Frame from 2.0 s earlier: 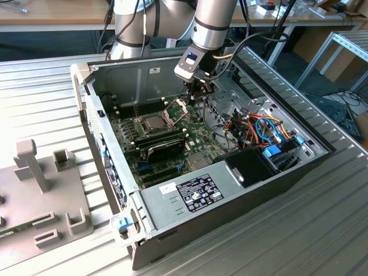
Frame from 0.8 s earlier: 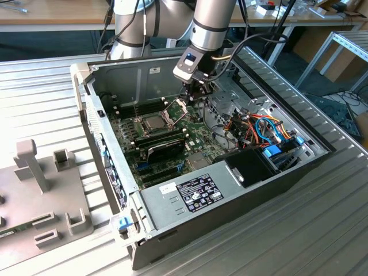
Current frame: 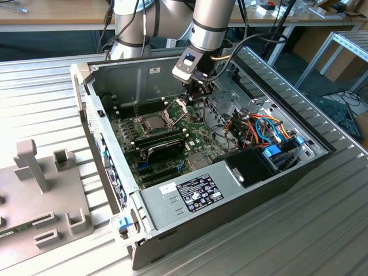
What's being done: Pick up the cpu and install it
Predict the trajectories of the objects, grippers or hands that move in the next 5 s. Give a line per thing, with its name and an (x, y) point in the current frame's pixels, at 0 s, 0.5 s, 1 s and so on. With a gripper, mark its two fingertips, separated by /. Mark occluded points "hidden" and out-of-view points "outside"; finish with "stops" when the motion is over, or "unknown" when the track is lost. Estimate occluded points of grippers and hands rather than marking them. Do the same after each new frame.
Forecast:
metal CPU socket retention bracket: (176, 112) (176, 112) (176, 112) (175, 112) (174, 111) (172, 110) (169, 111) (160, 117) (154, 121) stops
gripper: (190, 102)/(189, 102) (189, 102)/(189, 102) (189, 102)/(189, 102) (189, 102)/(188, 102) (187, 103)/(187, 103) (183, 103)/(183, 103) (179, 104)/(179, 104) (174, 105)/(174, 105) (164, 108)/(164, 108) (156, 110)/(155, 110) (151, 112)/(151, 112)

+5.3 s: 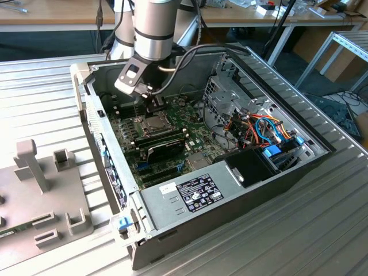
gripper: (149, 114)/(149, 113) (147, 117)/(147, 117) (147, 119)/(147, 119) (146, 120)/(146, 120) (145, 121)/(145, 121) stops

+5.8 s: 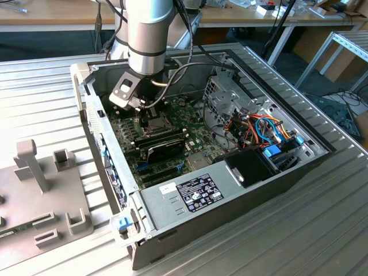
gripper: (145, 123)/(145, 123) (145, 122)/(145, 122) (144, 123)/(144, 123) (142, 123)/(142, 123) (142, 121)/(142, 121) (142, 120)/(142, 120) (147, 119)/(147, 119) (153, 118)/(153, 118) (156, 117)/(156, 117) stops

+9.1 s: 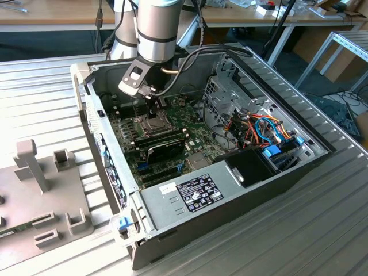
gripper: (152, 115)/(152, 115) (149, 116)/(149, 116) (148, 116)/(148, 116) (144, 117)/(144, 117) stops

